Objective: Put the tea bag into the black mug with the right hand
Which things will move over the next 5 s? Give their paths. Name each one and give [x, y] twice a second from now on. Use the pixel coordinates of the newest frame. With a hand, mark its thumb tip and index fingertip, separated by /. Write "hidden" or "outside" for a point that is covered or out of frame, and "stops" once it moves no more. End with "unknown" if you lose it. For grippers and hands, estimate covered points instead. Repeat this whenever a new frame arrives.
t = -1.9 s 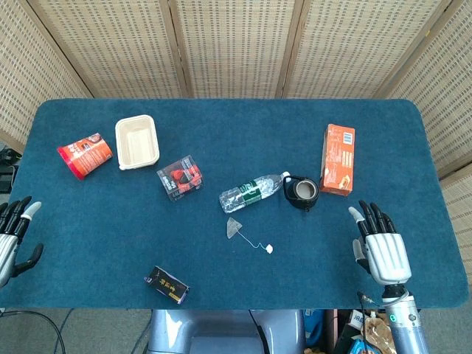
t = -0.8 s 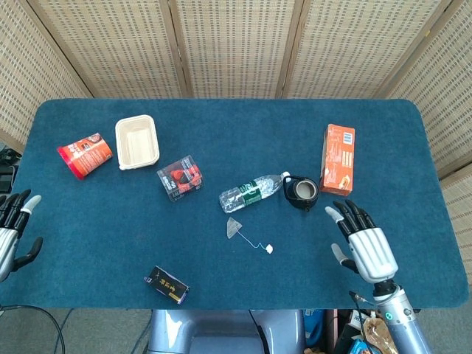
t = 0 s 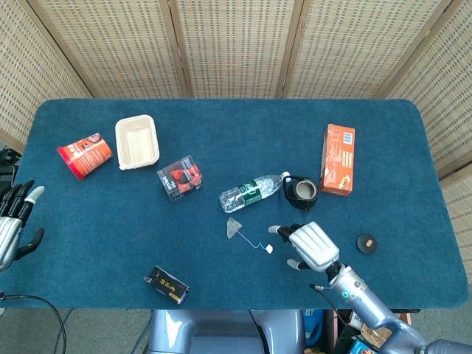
left robot hand: [41, 230]/[43, 188] [44, 229]/[46, 188] [44, 230]/[46, 189] [44, 231]/[44, 190] [41, 232]/[41, 191] [38, 233]/[38, 192] [35, 234]/[35, 193] [35, 235]/[34, 193] stops
right robot hand: [289, 261]/[271, 229] [281, 259]/[265, 235] [274, 253]/[264, 238] [271, 254]/[263, 243] [271, 255]/[263, 244] [270, 254]/[262, 245] [269, 253]/[262, 245] [269, 251]/[264, 244] stops

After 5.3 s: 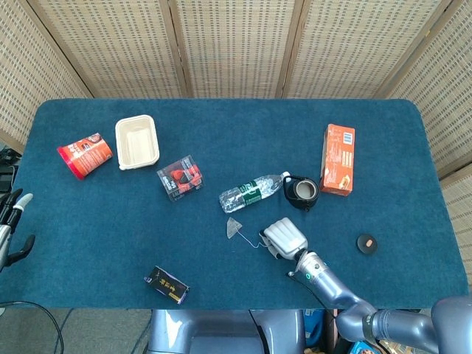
tea bag with string and tag: [235, 229] [235, 229] [236, 228] [256, 228] [272, 213] [287, 198] [300, 192] stops
left robot hand: [32, 237]/[31, 195] [34, 236]/[33, 195] [37, 236]/[37, 194] [41, 235]/[41, 194] [43, 235]/[44, 194] [44, 235]/[45, 194] [44, 235]/[46, 194] [43, 236]/[45, 195] [41, 237]/[42, 196] stops
right robot hand: [268, 248]/[265, 243] [269, 245]/[266, 239] [274, 233]/[271, 227] [278, 218]/[276, 211] [287, 197]/[285, 190] [300, 175]/[300, 168] [312, 166]/[312, 159] [318, 166]/[318, 159] [315, 172]/[316, 165] [312, 187]/[311, 180] [307, 204]/[304, 197]

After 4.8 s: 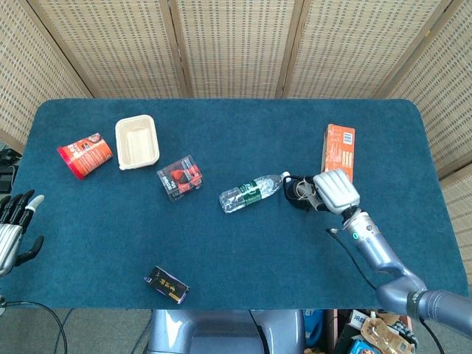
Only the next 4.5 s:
left robot hand: [41, 237]/[42, 197] [38, 235]/[38, 194] [38, 235]/[38, 194] [37, 236]/[38, 194] [37, 236]/[38, 195] [37, 236]/[39, 195] [38, 237]/[40, 196] [38, 237]/[39, 196] [35, 240]/[33, 198] [37, 246]/[34, 205]
right robot hand: [310, 198]/[307, 191] [304, 212]/[301, 206] [298, 215]/[297, 202] [301, 212]/[298, 198] [306, 207]/[302, 194] [310, 202]/[307, 190] [312, 200]/[309, 189] [313, 195]/[308, 182] [328, 189]/[329, 164] [358, 212]/[371, 179]

